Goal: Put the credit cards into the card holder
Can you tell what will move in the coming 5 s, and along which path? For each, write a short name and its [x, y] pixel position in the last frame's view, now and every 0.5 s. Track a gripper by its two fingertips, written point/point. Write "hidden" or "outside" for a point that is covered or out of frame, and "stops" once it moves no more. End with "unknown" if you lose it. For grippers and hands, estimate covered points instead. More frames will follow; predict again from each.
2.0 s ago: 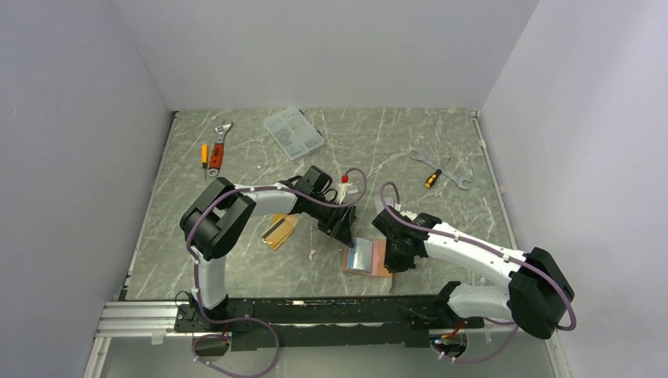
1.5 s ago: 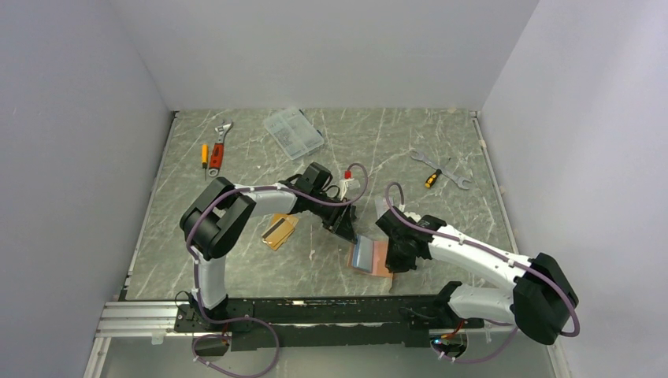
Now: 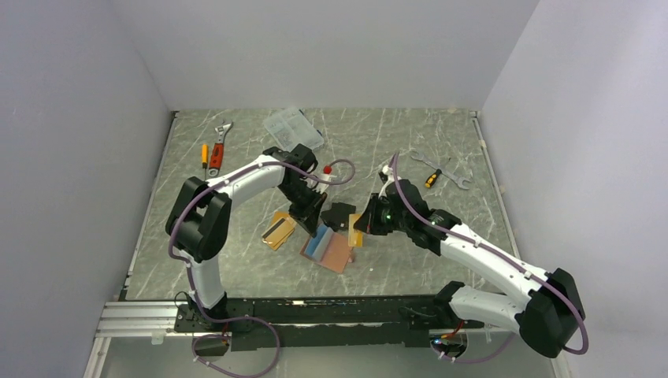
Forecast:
gold credit card: [356, 231] [343, 231] [333, 233] [344, 241] [350, 236] [347, 232] [333, 233] [342, 238] [350, 244] [351, 245] [356, 245]
robot's right gripper: [355, 225]/[356, 225] [336, 223]/[336, 223] [329, 227]/[329, 227] [348, 247]/[348, 247] [363, 229]/[363, 230] [343, 228]/[343, 228] [330, 227]/[331, 227] [346, 238]/[347, 238] [350, 241]/[350, 241] [349, 241]/[350, 241] [356, 241]/[356, 241]

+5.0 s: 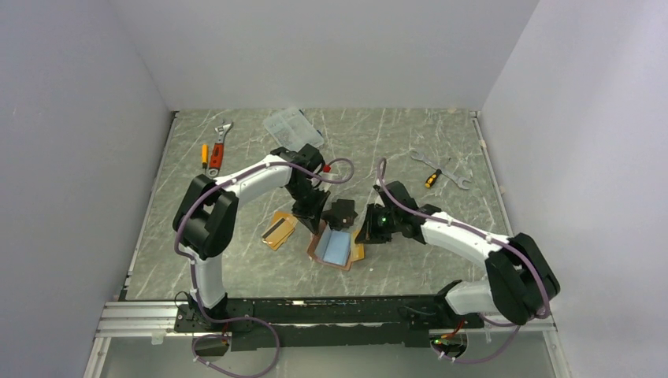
gold credit card: [357, 245] [353, 242] [345, 246] [338, 252] [337, 251] [338, 252] [339, 256] [340, 255] [340, 255] [343, 251] [355, 267]
robot's left gripper: [317, 233]/[317, 233] [317, 236]/[317, 236] [315, 238]/[316, 238] [317, 242]/[319, 242] [312, 237]/[315, 238] [302, 219]/[309, 225] [266, 165]/[284, 184] [297, 223]/[312, 239] [304, 240]/[318, 253] [316, 244]/[316, 244] [314, 240]/[314, 240]
robot's right gripper: [356, 240]/[357, 240] [353, 233]/[353, 233] [334, 244]/[334, 244] [337, 250]/[337, 250] [335, 246]/[335, 246] [335, 248]/[335, 248] [337, 252]/[337, 252] [338, 251]/[338, 251] [338, 251]/[338, 251] [340, 247]/[340, 247] [353, 262]/[353, 262]

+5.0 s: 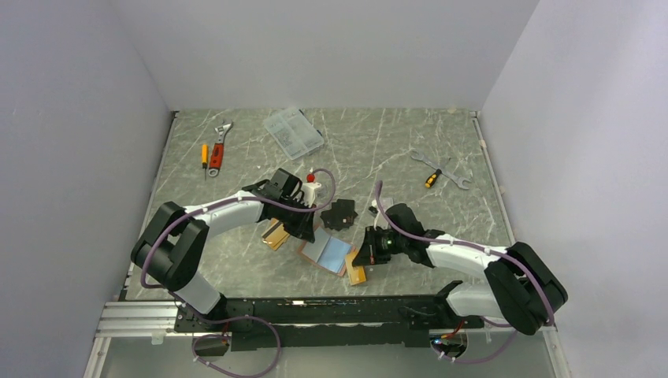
gold credit card: [356, 268] [355, 271] [354, 270] [351, 267] [347, 262] [340, 251] [332, 246] [334, 250] [334, 257] [334, 263] [335, 264]
robot's right gripper: [353, 263]/[353, 263] [352, 266]/[352, 266] [351, 266]/[351, 266] [349, 263]/[349, 263] [345, 258]/[345, 258] [336, 246]/[336, 246] [328, 240]/[329, 240] [331, 245]/[331, 245] [330, 248]/[330, 248] [332, 259]/[332, 259] [333, 260]/[333, 260]

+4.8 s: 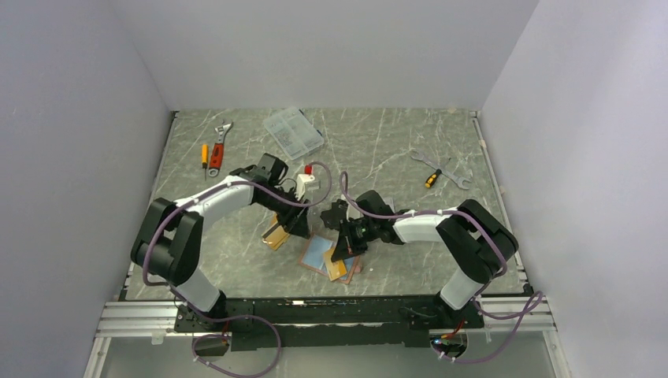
gold credit card: [334, 263] [338, 265] [340, 263] [341, 257] [341, 248] [340, 246] [340, 250] [340, 254] stops
robot's left gripper: [306, 228]/[310, 237] [294, 245]/[289, 261] [312, 246]/[302, 260] [314, 258]/[306, 266] [315, 261]/[307, 270] [315, 266]/[310, 273] stops
robot's right gripper: [332, 260]/[332, 260] [335, 260]/[335, 260] [339, 259]/[339, 258] [340, 247]/[341, 247] [340, 237]/[341, 237] [338, 241]/[339, 241] [337, 246]/[337, 246] [339, 249]/[339, 249] [339, 252]/[343, 252] [347, 253]/[349, 253] [347, 253]/[347, 253]

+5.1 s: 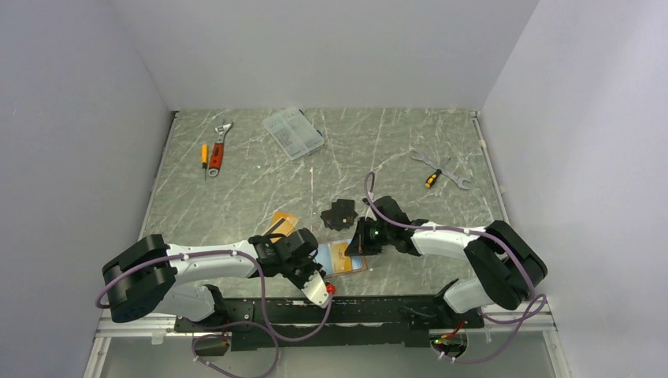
gold credit card: [342, 257] [337, 256] [335, 256] [333, 257] [332, 257] [333, 256] [331, 255] stops
robot's left gripper: [314, 270]/[311, 275] [314, 270]/[311, 275] [314, 271]/[311, 275] [313, 271]/[311, 275] [313, 271]/[311, 274] [313, 266]/[311, 269] [316, 261]/[315, 262] stops
robot's right gripper: [346, 253]/[346, 253] [342, 251]/[343, 251] [343, 253]/[343, 253] [339, 252]/[339, 252] [334, 253]/[338, 253] [329, 254]/[344, 252] [327, 257]/[342, 253] [319, 261]/[332, 256] [331, 251]/[337, 249] [338, 257]/[338, 257] [335, 260]/[335, 260]

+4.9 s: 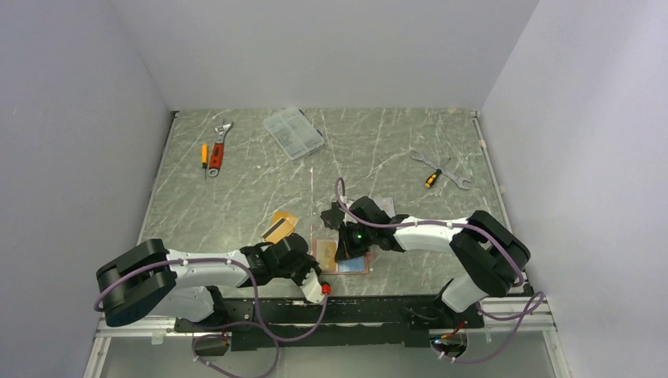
black credit card: [344, 213] [344, 213] [344, 213] [344, 213] [344, 213] [344, 213] [344, 213] [344, 213] [345, 211] [345, 200] [341, 190]
robot's left gripper: [314, 258]/[314, 259] [313, 255]/[312, 258] [303, 209]/[304, 215] [323, 197]/[326, 201] [335, 208]/[337, 215] [334, 204]/[336, 211] [335, 205]/[336, 211] [335, 205]/[336, 211] [329, 200]/[332, 207] [320, 169]/[331, 182] [330, 190]/[335, 192]
robot's right gripper: [335, 259]/[335, 259] [337, 253]/[339, 252] [356, 209]/[367, 210] [352, 203]/[364, 206] [348, 196]/[357, 199] [349, 202]/[353, 204] [350, 200]/[352, 201] [346, 204]/[347, 205] [346, 208]/[346, 208] [347, 197]/[348, 197] [345, 186]/[345, 186]

